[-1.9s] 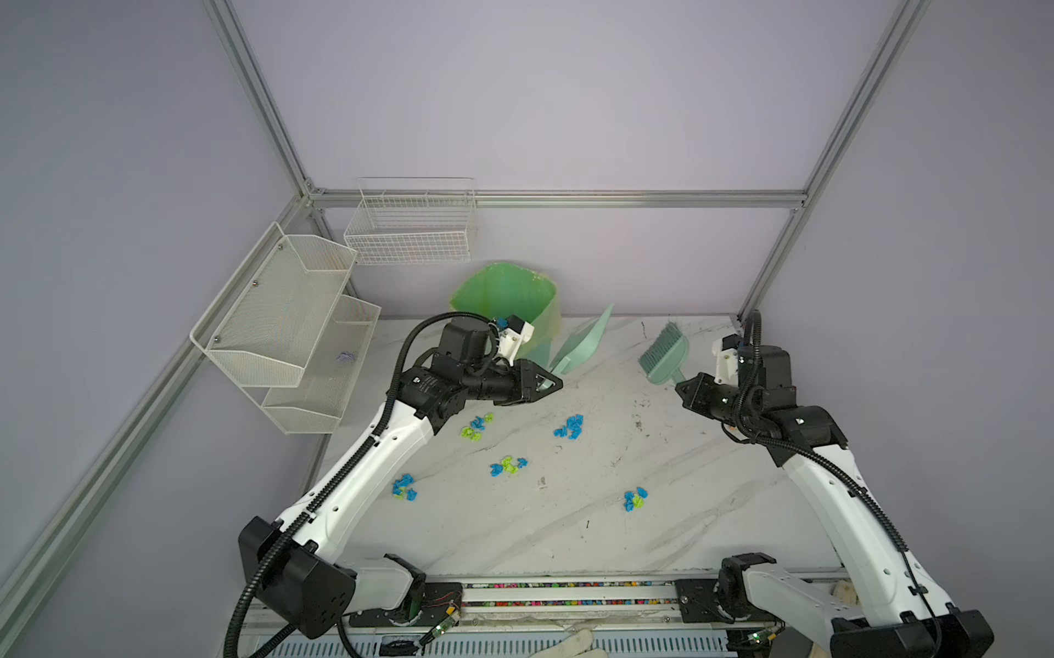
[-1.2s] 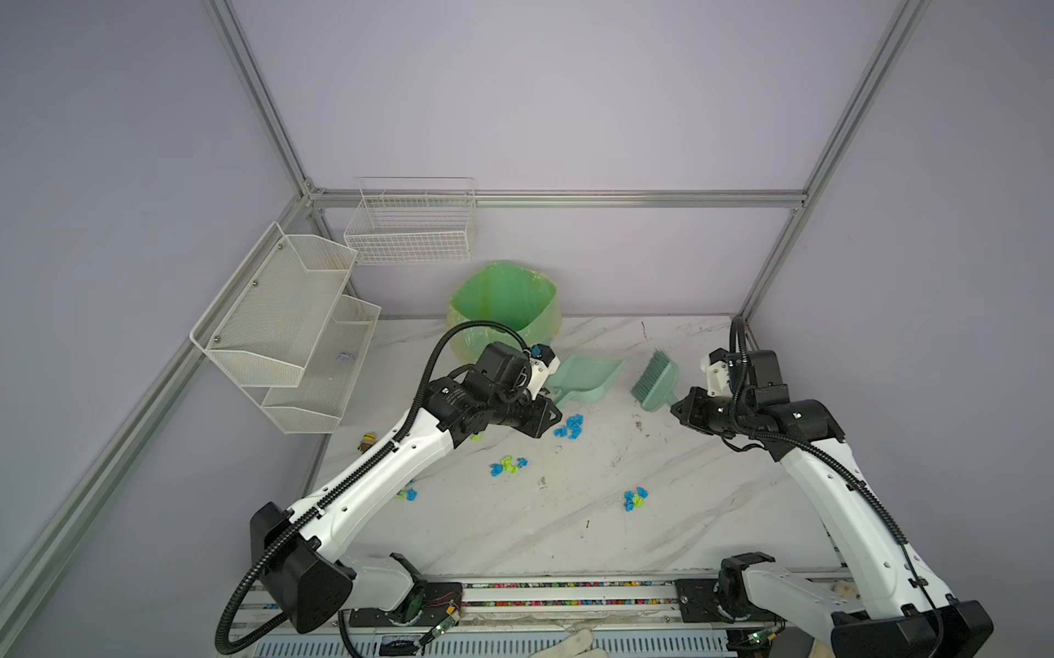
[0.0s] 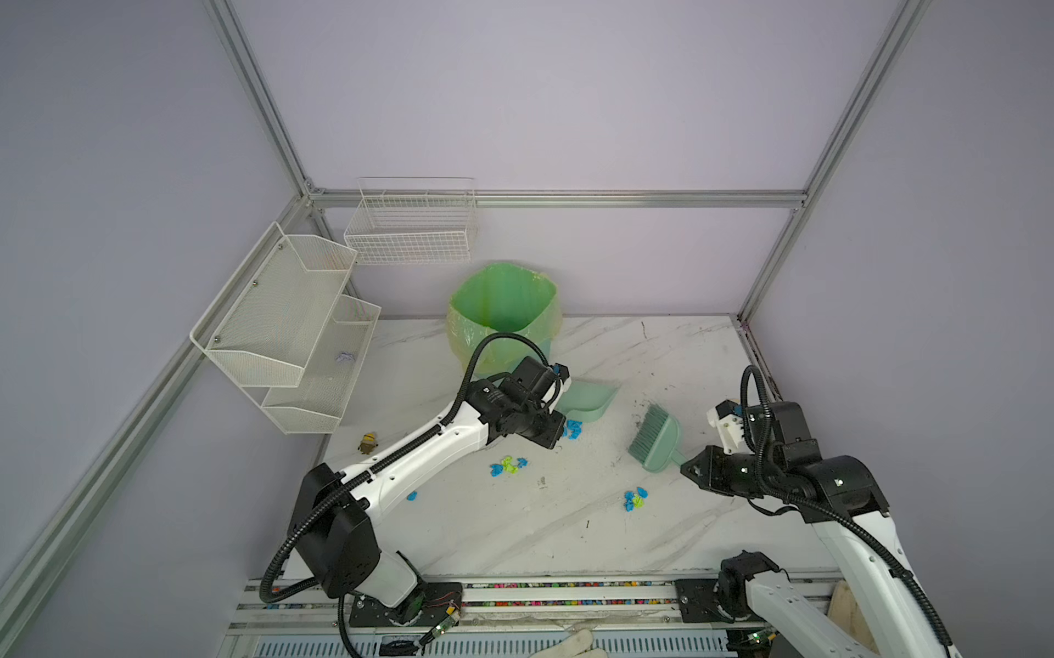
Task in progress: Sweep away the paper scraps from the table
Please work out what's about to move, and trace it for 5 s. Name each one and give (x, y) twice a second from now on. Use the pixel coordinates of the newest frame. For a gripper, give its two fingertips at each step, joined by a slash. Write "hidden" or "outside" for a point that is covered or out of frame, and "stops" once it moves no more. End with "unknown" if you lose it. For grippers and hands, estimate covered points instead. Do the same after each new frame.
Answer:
green hand brush: (657, 441) (652, 460) (647, 479) (654, 475) (660, 471) (663, 460) (662, 438) (657, 474) (641, 497) (648, 498) hidden
blue and green paper scraps: (634, 498) (634, 498) (634, 498) (642, 498) (651, 497) (655, 494) (655, 487) (655, 487) (655, 487) (657, 485) (660, 479)
robot's right gripper: (681, 470)/(685, 471) (677, 494)/(681, 495) (675, 503)/(679, 504) (674, 515)/(677, 516) (679, 512)/(683, 514) (678, 471)/(682, 472) (678, 458)/(682, 459) (679, 492)/(683, 494) (666, 514)/(671, 515) (668, 514)/(673, 515) (668, 505)/(673, 505)

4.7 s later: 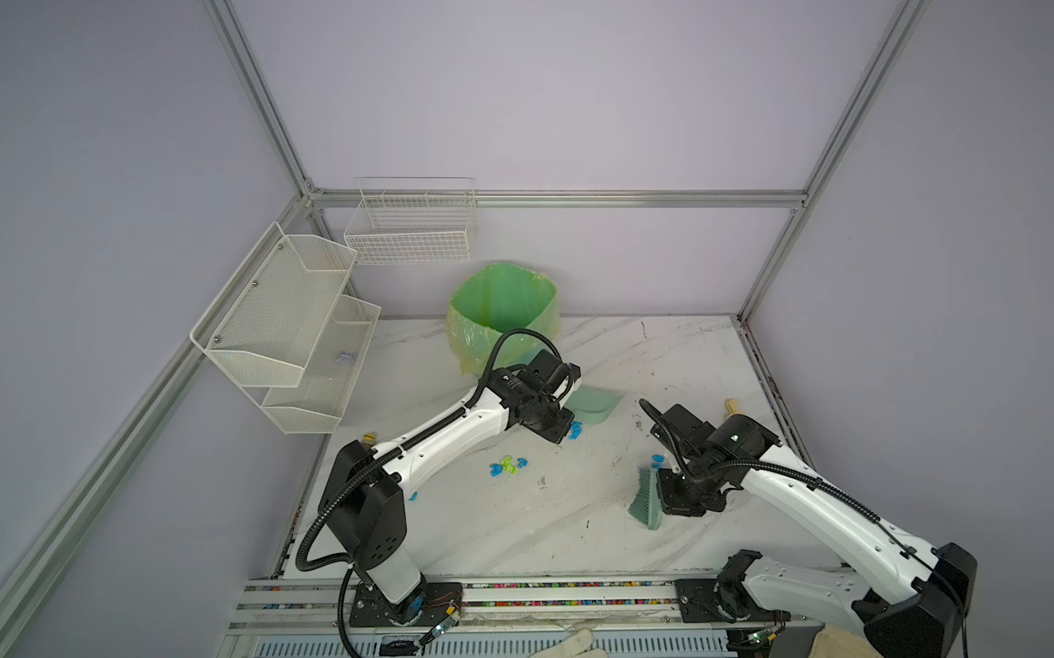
green dustpan: (591, 405) (595, 413) (599, 422) (603, 431) (612, 460) (618, 473) (622, 482) (624, 480) (622, 473) (620, 468) (618, 465)
green hand brush: (651, 498) hidden hidden hidden hidden hidden hidden (637, 447) (644, 408) (644, 380) (625, 405)
blue and green paper scraps: (657, 484) (661, 476) (666, 468) (670, 461) (670, 461) (663, 467) (654, 474) hidden (613, 454) (613, 453) hidden
robot's left gripper: (558, 426)/(566, 430) (559, 427)/(567, 431) (562, 429)/(570, 434) (569, 448)/(576, 454) (574, 477)/(581, 484) (578, 491)/(584, 499) (578, 499)/(583, 507) (583, 494)/(588, 502) (580, 490)/(586, 497) (578, 484)/(584, 492) (575, 481)/(582, 488)
robot's right gripper: (667, 511)/(672, 511) (671, 498)/(676, 498) (657, 459)/(662, 459) (676, 436)/(681, 437) (696, 444)/(701, 444) (689, 460)/(694, 460) (668, 469)/(673, 468) (645, 468)/(650, 468) (655, 437)/(660, 437) (647, 401)/(652, 401) (633, 437)/(638, 437)

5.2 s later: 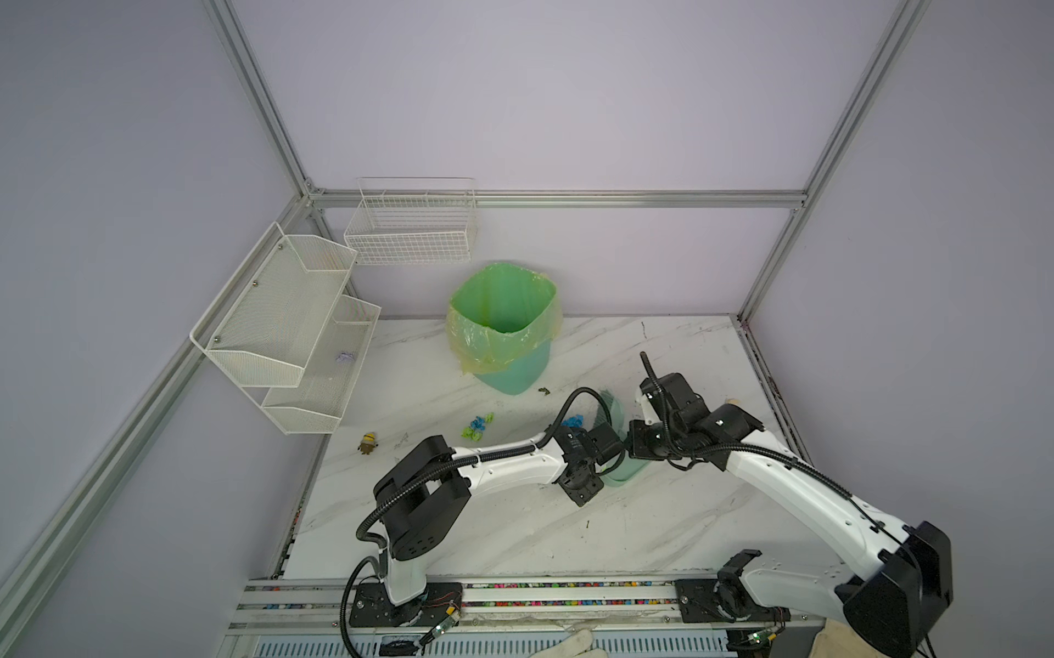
green dustpan: (618, 464) (618, 459) (617, 446) (616, 436) (616, 412) (617, 383) (612, 347) (584, 322) (544, 297) (501, 283) (494, 286)
green hand brush: (616, 421) (637, 401) (657, 371) (676, 360) (691, 344) (694, 335) (695, 338) (684, 342) (676, 344) stops
robot's left gripper: (575, 481)/(582, 488) (576, 480)/(583, 487) (583, 468)/(591, 474) (583, 464)/(591, 469) (590, 443)/(598, 448) (595, 425)/(604, 430) (588, 386)/(597, 390) (564, 362)/(574, 365) (529, 336)/(539, 337) (492, 323)/(501, 321) (496, 332)/(503, 328)
robot's right gripper: (626, 444)/(630, 445) (649, 428)/(653, 429) (664, 404)/(668, 405) (679, 393)/(684, 394) (684, 378)/(688, 379) (692, 366)/(696, 368) (691, 370)/(695, 373) (682, 375)/(686, 377) (676, 377)/(680, 379) stops

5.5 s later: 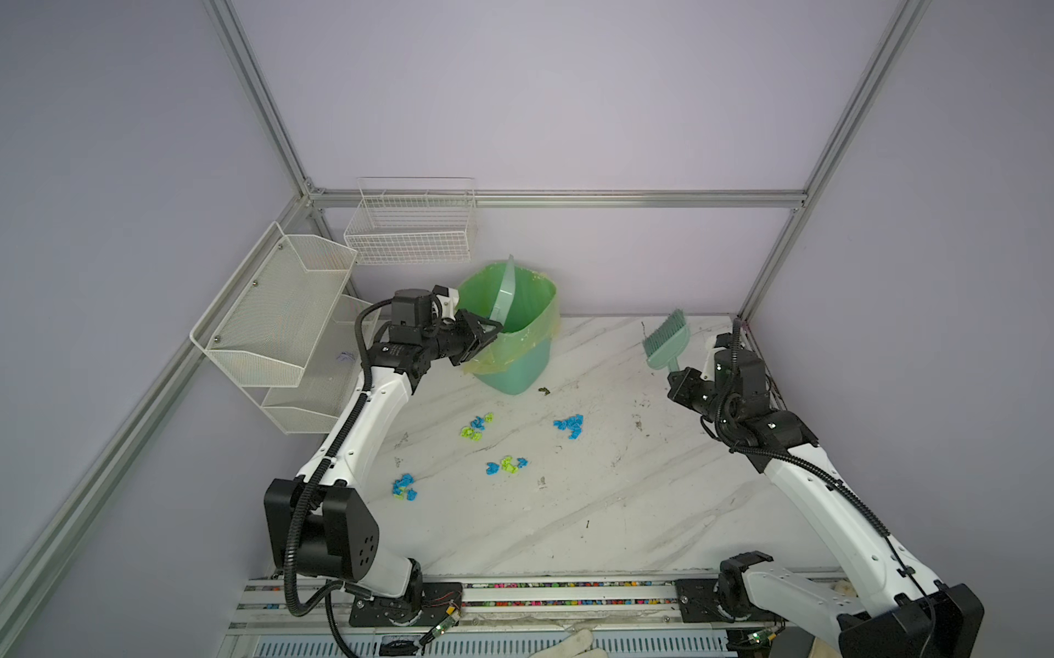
green dustpan: (501, 296) (506, 281) (506, 278) (504, 271) (520, 303) (537, 358) (523, 391) (510, 404) (507, 409) (521, 420) (538, 440)
green hand brush: (667, 345) (667, 345) (667, 345) (666, 346) (658, 347) (640, 351) (609, 361) (588, 371) (571, 398) (588, 402) (609, 393)
blue and green paper scraps: hidden hidden hidden hidden hidden (516, 365) (502, 398) hidden hidden hidden hidden
blue paper scraps: (570, 426) (570, 426) (570, 426) (570, 426) (570, 426) (570, 426) (570, 426) (570, 426) (570, 427) (579, 430) (591, 433)
robot's left gripper: (497, 332)/(501, 327) (502, 319)/(504, 313) (501, 317)/(503, 311) (500, 314)/(501, 308) (506, 338)/(508, 334) (514, 404)/(522, 404) (504, 432)/(513, 433) (493, 444)/(502, 445) (486, 451)/(495, 452) (497, 454)/(506, 456) (510, 466)/(518, 470)
robot's right gripper: (670, 376)/(674, 378) (670, 376)/(674, 378) (670, 376)/(674, 378) (669, 376)/(673, 378) (665, 370)/(669, 372) (651, 379)/(655, 381) (619, 392)/(622, 393) (598, 395)/(601, 397) (580, 424)/(583, 425) (596, 439)/(600, 440) (622, 418)/(625, 420)

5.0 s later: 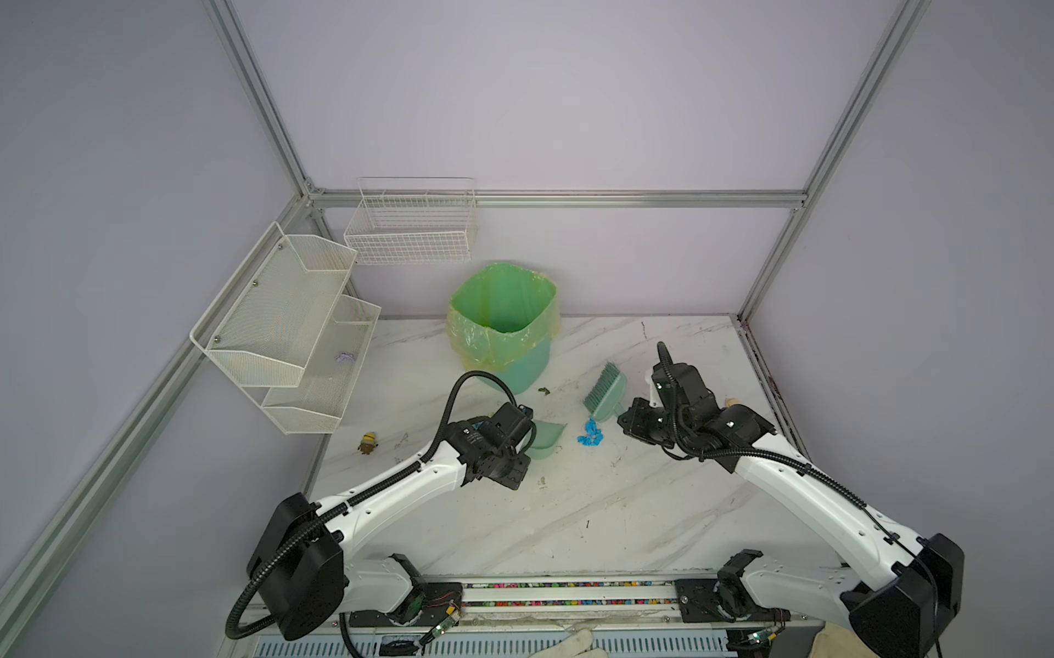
green dustpan: (537, 439) (554, 451) (570, 466) (580, 470) stops
green hand brush: (608, 395) (621, 377) (622, 369) (613, 371) (606, 380) (591, 400) (588, 431) (604, 403) (632, 413) (613, 425) (595, 418)
robot's left gripper: (509, 466)/(516, 470) (521, 471)/(529, 476) (535, 492)/(543, 497) (541, 496)/(548, 502) (552, 492)/(559, 497) (552, 492)/(559, 498) (553, 490)/(560, 495) (554, 485)/(561, 491) (550, 493)/(557, 499) stops
robot's right gripper: (620, 420)/(624, 421) (635, 404)/(640, 405) (630, 396)/(635, 395) (622, 399)/(626, 398) (617, 404)/(621, 402) (605, 425)/(609, 424) (604, 452)/(607, 451) (620, 430)/(624, 430) (646, 433)/(651, 433) (622, 446)/(626, 445) (621, 449)/(625, 448)

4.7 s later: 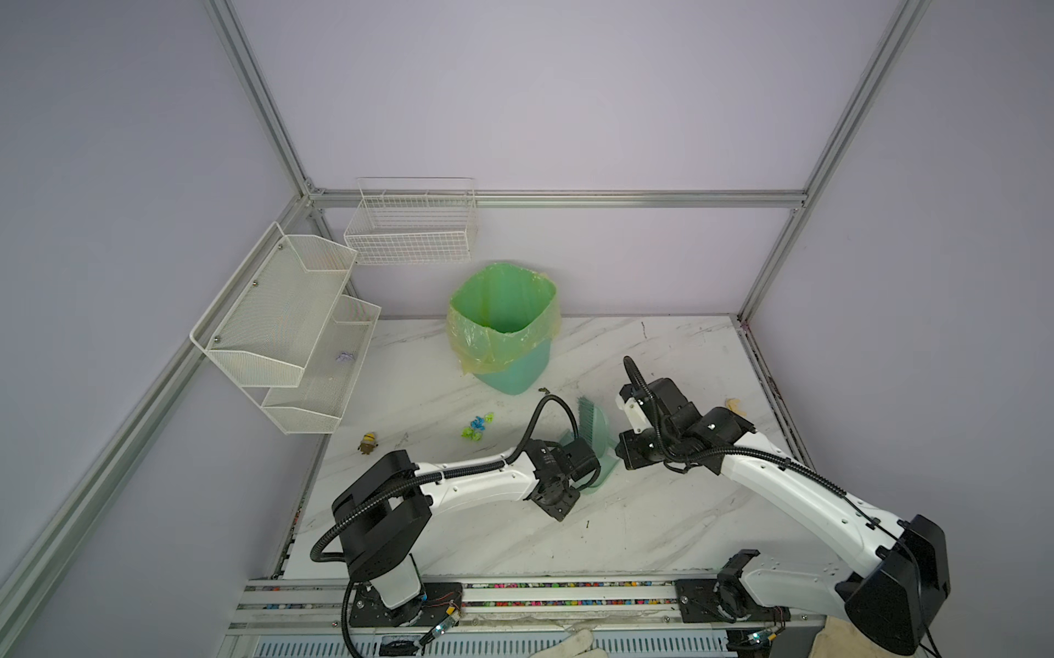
green dustpan: (586, 466) (586, 464) (586, 464) (585, 463) (587, 460) (591, 454) (595, 438) (595, 409) (584, 363) (559, 316) (512, 291)
green hand brush: (596, 428) (594, 409) (591, 407) (585, 425) (595, 421) (613, 402) (637, 377) (660, 368) (661, 376) (653, 380) (646, 379)
blue paper scraps: hidden hidden hidden hidden hidden hidden hidden (599, 413) (584, 369) (553, 323) (501, 306)
robot's left gripper: (550, 496)/(557, 502) (550, 496)/(557, 501) (550, 496)/(557, 501) (550, 494)/(557, 500) (553, 492)/(560, 498) (559, 486)/(567, 491) (570, 469)/(578, 474) (567, 447)/(575, 451) (566, 400)/(575, 403) (549, 355)/(558, 355) (487, 308)/(491, 302)
robot's right gripper: (617, 453)/(620, 452) (616, 430)/(620, 430) (603, 428)/(607, 427) (603, 453)/(607, 453) (622, 443)/(626, 443) (632, 436)/(637, 437) (639, 409)/(644, 409) (665, 397)/(670, 398) (667, 405)/(671, 406) (658, 409)/(663, 410) (653, 407)/(657, 408)

